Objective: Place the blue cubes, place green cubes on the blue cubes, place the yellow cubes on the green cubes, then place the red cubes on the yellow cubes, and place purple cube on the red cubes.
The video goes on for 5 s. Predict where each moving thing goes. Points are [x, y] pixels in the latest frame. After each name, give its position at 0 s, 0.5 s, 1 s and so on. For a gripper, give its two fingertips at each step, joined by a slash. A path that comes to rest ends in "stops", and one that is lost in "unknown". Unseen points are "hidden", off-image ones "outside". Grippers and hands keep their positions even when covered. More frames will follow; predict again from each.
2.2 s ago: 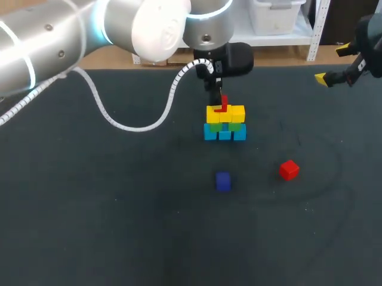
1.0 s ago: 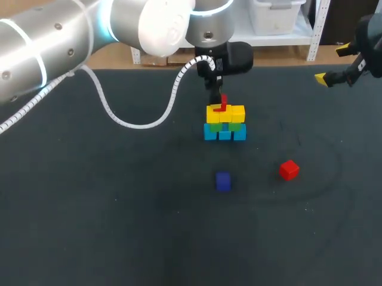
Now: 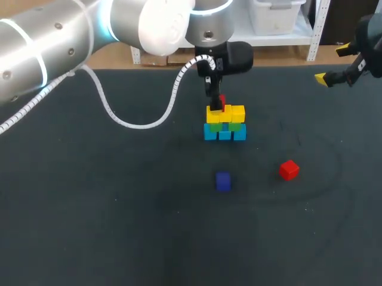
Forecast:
robot's left gripper: [216, 91]/[217, 111] [208, 63]/[215, 89] [151, 27]/[169, 53] [78, 15]/[111, 36] [49, 50]/[89, 63] [38, 55]/[78, 67] stops
robot's right gripper: [319, 78]/[338, 54] [319, 78]/[338, 54] [319, 78]/[338, 54] [319, 78]/[338, 54] [319, 78]/[338, 54] [319, 78]/[338, 54] [319, 78]/[338, 54] [314, 86]/[329, 61] [304, 123]/[310, 95] [306, 157]/[297, 124] [305, 177]/[286, 146]

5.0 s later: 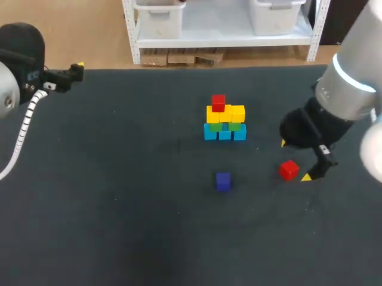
red cube: [289, 170] [291, 167] [288, 151] [268, 116] [249, 100] [241, 98] [237, 100] [234, 102] stops
robot's right gripper: [305, 177]/[286, 146] [295, 177]/[284, 161] [292, 158]/[288, 148] [267, 109]/[267, 99] [249, 102]/[248, 92] [242, 101]/[240, 92] [237, 102]/[236, 93] [236, 105]/[235, 96] [234, 105]/[233, 96] [234, 106]/[233, 96] [235, 112]/[231, 87]

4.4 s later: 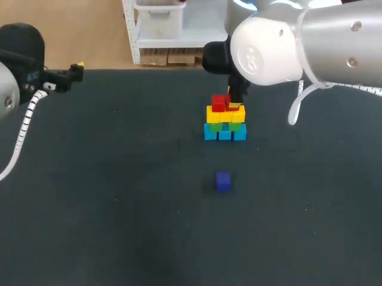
purple cube: [223, 182] [223, 182] [223, 182] [223, 182] [223, 182] [223, 182] [223, 182] [223, 181] [226, 173] [233, 139] [231, 120]
robot's right gripper: [234, 105]/[233, 96] [234, 111]/[231, 90] [243, 105]/[242, 78] [253, 139]/[248, 109] [241, 176]/[236, 143] [233, 183]/[228, 152] [231, 189]/[226, 159] [228, 188]/[224, 167] [229, 180]/[226, 170] [238, 142]/[235, 131] [238, 110]/[235, 99]

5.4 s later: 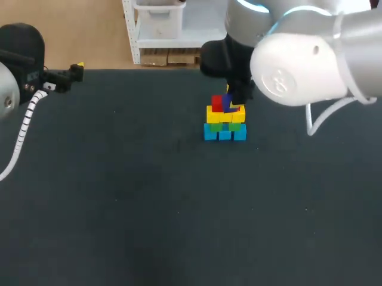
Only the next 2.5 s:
purple cube: [230, 104] [229, 98] stops
robot's right gripper: [234, 105]/[232, 95] [233, 98]/[231, 88] [232, 97]/[230, 87] [232, 98]/[230, 88] [231, 97]/[229, 88] [231, 100]/[228, 82]

